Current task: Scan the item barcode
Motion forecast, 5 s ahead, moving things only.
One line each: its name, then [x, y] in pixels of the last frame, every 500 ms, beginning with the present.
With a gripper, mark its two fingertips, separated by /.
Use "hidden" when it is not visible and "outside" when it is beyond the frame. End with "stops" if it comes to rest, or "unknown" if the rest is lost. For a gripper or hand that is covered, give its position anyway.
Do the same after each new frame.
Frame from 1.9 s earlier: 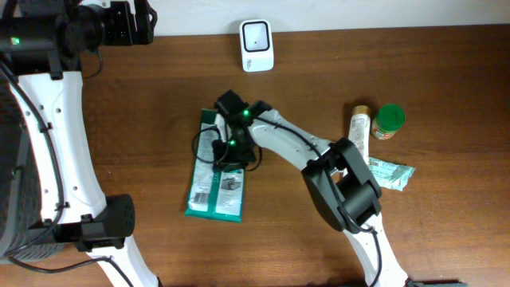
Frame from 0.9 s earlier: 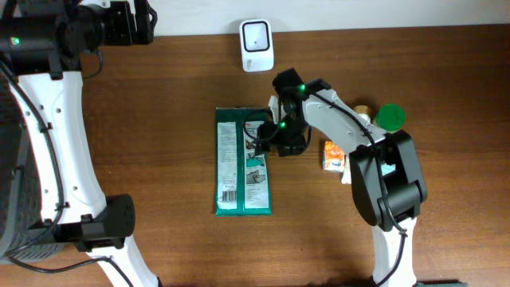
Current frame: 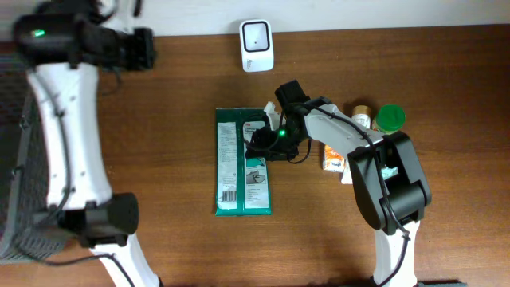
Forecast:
green and white glove packet: [243, 161] [243, 161] [243, 161] [242, 161] [244, 158] [246, 155] [244, 156] [256, 121] [325, 76] [308, 55] [292, 24]
left gripper: [151, 64]/[151, 38] [203, 137]/[210, 133] [209, 145]/[215, 141] [215, 154]/[219, 149] [218, 159]/[222, 154] [218, 159]/[222, 154] [218, 159]/[222, 154] [174, 116]/[180, 112] [161, 107]/[167, 102] [142, 114]/[171, 100] [134, 116]/[172, 100]
right gripper: [247, 156]/[252, 140] [247, 156]/[252, 140] [245, 157]/[250, 142] [243, 157]/[248, 143] [241, 153]/[246, 140] [238, 149]/[242, 139] [234, 155]/[238, 147] [250, 122]/[252, 118] [315, 84]/[316, 80] [304, 55]/[306, 48] [275, 23]/[281, 16]

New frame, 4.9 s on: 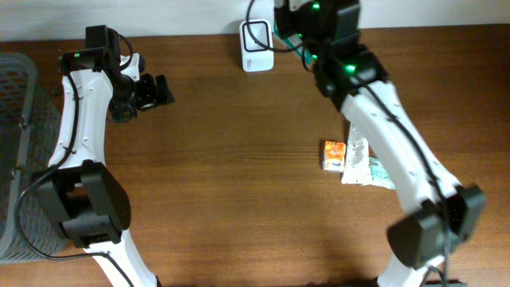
green and white glove packet: [298, 26] [269, 16] hidden hidden hidden [336, 101] [355, 150] [345, 156] stops
small orange and white pack: [334, 156] [334, 156] [334, 156] [334, 156] [334, 156] [334, 156] [328, 156] [307, 155] stops
right gripper: [280, 26]/[287, 18] [253, 13]/[260, 8] [258, 12]/[265, 6] [263, 10]/[269, 5] [278, 28]/[284, 23] [328, 112]/[334, 109] [351, 145]/[357, 139] [358, 141]/[359, 116] [390, 145]/[392, 109] [411, 187]/[411, 144] [395, 167]/[427, 147]

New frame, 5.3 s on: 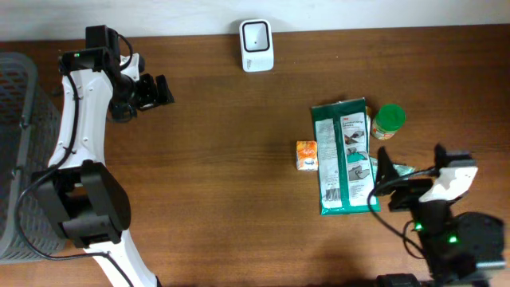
left gripper: [134, 116]/[172, 100] [134, 116]/[172, 100] [134, 116]/[172, 100] [134, 116]/[172, 100] [108, 104]/[150, 89] [112, 155]/[163, 155] [120, 177]/[171, 179] stops
right gripper: [382, 147]/[439, 144] [364, 163]/[415, 158] [356, 171]/[402, 167] stops

